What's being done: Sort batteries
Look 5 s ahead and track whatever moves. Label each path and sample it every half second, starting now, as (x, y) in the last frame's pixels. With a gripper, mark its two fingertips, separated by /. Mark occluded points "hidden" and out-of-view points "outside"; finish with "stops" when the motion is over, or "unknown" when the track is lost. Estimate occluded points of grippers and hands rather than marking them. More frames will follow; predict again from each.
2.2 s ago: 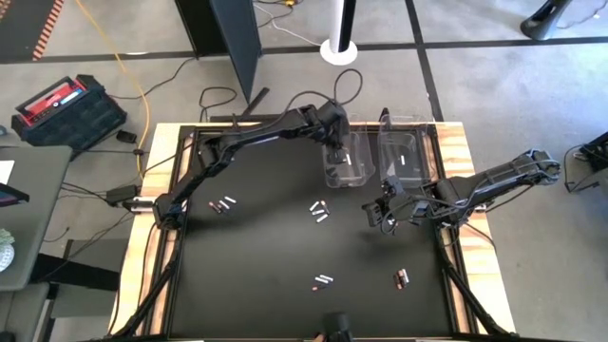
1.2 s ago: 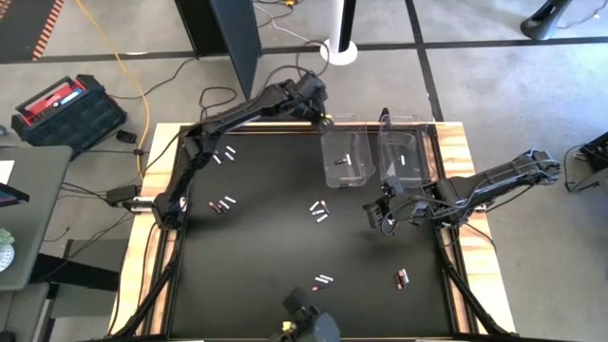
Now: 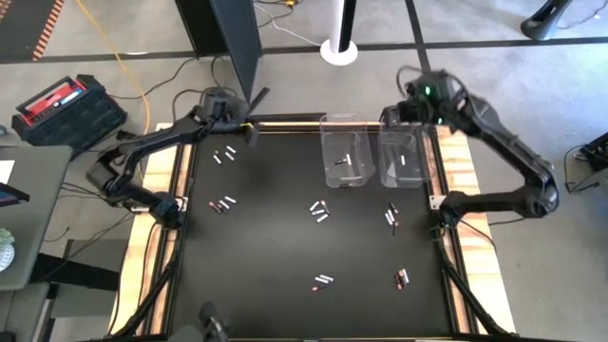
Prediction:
clear plastic container: (347, 153) (347, 153) (347, 153) (347, 153) (344, 153) (330, 153) (315, 154) (304, 155) (301, 155) (296, 155) (294, 156)
clear plastic container: (405, 154) (405, 154) (405, 154) (405, 155) (394, 155) (379, 154) (364, 153) (353, 153) (351, 153) (345, 156) (342, 158)
white battery: (349, 160) (349, 160) (349, 160) (349, 160) (347, 160) (333, 160) (320, 161) (309, 161) (307, 161) (302, 162) (299, 162)
black and copper battery: (340, 161) (340, 161) (340, 161) (340, 161) (338, 161) (326, 164) (314, 167) (303, 167) (300, 167) (295, 168) (293, 168)
white battery: (403, 160) (403, 160) (403, 160) hidden hidden hidden (365, 159) (353, 159) (351, 160) (346, 162) (343, 163)
left gripper: (257, 127)/(255, 118) (251, 149)/(249, 140) (251, 167)/(248, 159) (249, 170)/(245, 161) (249, 172)/(245, 162) (250, 174)/(246, 165) (251, 177)/(247, 168) (246, 174)/(242, 167) stops
right gripper: (391, 112)/(394, 109) (389, 126)/(393, 124) (389, 143)/(393, 142) (385, 152)/(389, 151) (371, 155)/(375, 154) (355, 153)/(359, 152) (338, 151)/(342, 150) (327, 146)/(331, 144) (328, 153)/(332, 151) (322, 152)/(326, 150) (335, 148)/(338, 145)

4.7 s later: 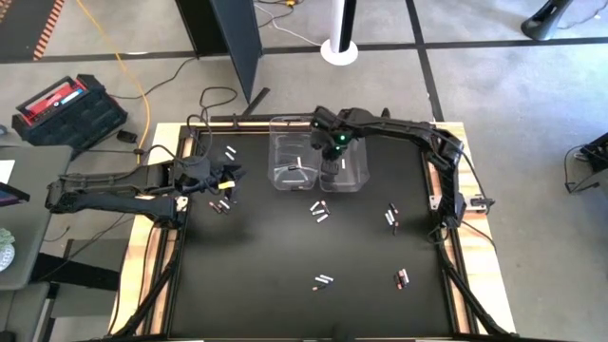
left gripper: (245, 174)/(241, 166) (242, 170)/(239, 162) (244, 179)/(241, 170) (249, 196)/(246, 187) (256, 210)/(253, 200) (264, 223)/(262, 210) (280, 233)/(278, 217) (303, 239)/(300, 225) (318, 240)/(314, 227) (319, 234)/(314, 221) (320, 228)/(314, 216)
right gripper: (318, 151)/(322, 149) (345, 146)/(349, 143) (354, 176)/(356, 172) (349, 228)/(351, 224) (347, 254)/(349, 249) (346, 262)/(349, 256) (349, 268)/(352, 260) (363, 272)/(366, 264) (378, 274)/(381, 270) stops

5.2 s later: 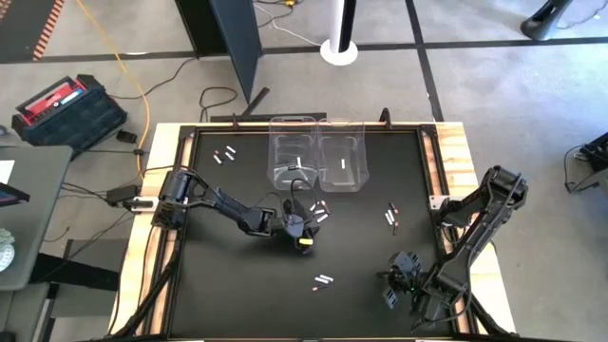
white battery: (322, 218) (322, 218) (322, 218) (323, 218) (324, 219) (324, 220) (321, 225) (325, 201) (332, 174) (342, 143) hidden
left gripper: (320, 227)/(314, 216) (320, 226)/(315, 215) (322, 224)/(318, 215) (325, 223)/(320, 215) (324, 223)/(321, 218) (324, 223)/(321, 219) (321, 228)/(318, 223) (325, 204)/(322, 200) (332, 177)/(329, 173) (342, 145)/(339, 141) (339, 158)/(336, 153)
right gripper: (376, 276)/(379, 273) (376, 276)/(379, 273) (376, 276)/(379, 273) (376, 277)/(378, 273) (375, 277)/(378, 274) (375, 277)/(378, 274) (375, 277)/(378, 274) (372, 273)/(375, 269) (368, 264)/(371, 260) (360, 248)/(364, 244) (358, 247)/(362, 243)

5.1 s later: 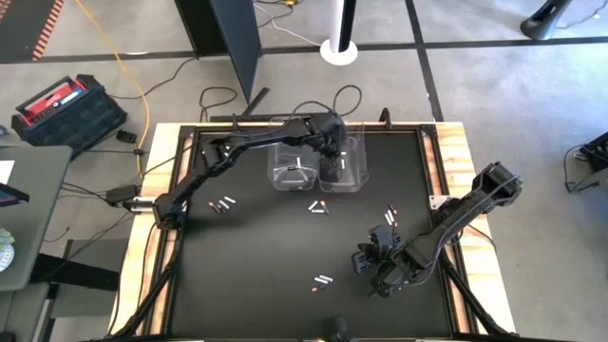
left gripper: (338, 160)/(335, 155) (338, 162)/(333, 154) (324, 163)/(321, 155) (311, 165)/(309, 156) (285, 182)/(282, 174) (283, 186)/(280, 177) stops
right gripper: (358, 247)/(362, 243) (360, 246)/(364, 242) (376, 240)/(382, 236) (392, 234)/(399, 230) (392, 229)/(401, 226) (390, 229)/(399, 227) (389, 228)/(399, 227) (389, 226)/(398, 225) (389, 225)/(395, 224) (387, 227)/(393, 226) (385, 229)/(391, 228)

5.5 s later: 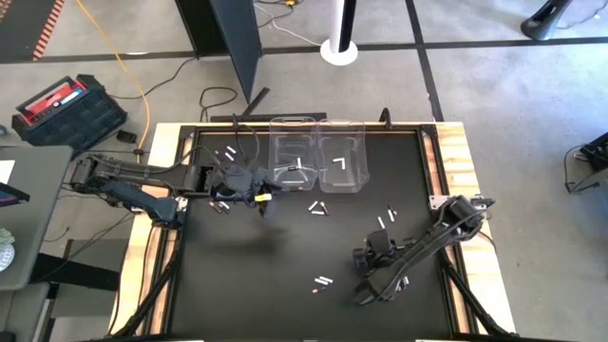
black and copper battery: (387, 232) (381, 216) (366, 197) (319, 166) hidden hidden hidden hidden hidden hidden hidden
left gripper: (282, 189)/(278, 181) (282, 182)/(279, 175) (278, 171)/(275, 163) (258, 148)/(256, 139) (240, 143)/(237, 133) (241, 143)/(238, 133) (241, 143)/(238, 133) (241, 143)/(238, 133) (241, 143)/(238, 133) (243, 146)/(240, 137) (245, 151)/(242, 142)
right gripper: (384, 232)/(389, 230) (379, 218)/(383, 215) (364, 199)/(368, 195) (313, 166)/(315, 162) (279, 149)/(282, 145) (287, 155)/(291, 152) (290, 157)/(294, 154) (291, 159)/(298, 154) (291, 159)/(298, 154) (301, 159)/(308, 153) (315, 160)/(320, 153)

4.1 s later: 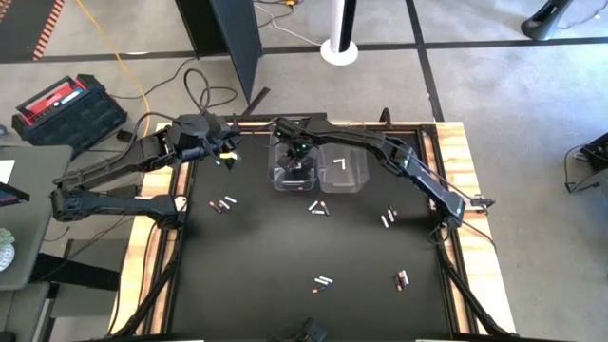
left gripper: (241, 143)/(238, 133) (243, 147)/(241, 138) (245, 152)/(243, 143) (247, 157)/(245, 147) (269, 198)/(269, 187) (287, 214)/(285, 203) (297, 221)/(294, 209) (304, 224)/(302, 212) (309, 225)/(308, 213) (312, 223)/(310, 211) (313, 220)/(310, 209)
right gripper: (291, 159)/(298, 154) (304, 159)/(310, 153) (317, 160)/(322, 153) (331, 161)/(334, 152) (368, 212)/(371, 206) (377, 244)/(382, 237) (374, 252)/(379, 245) stops

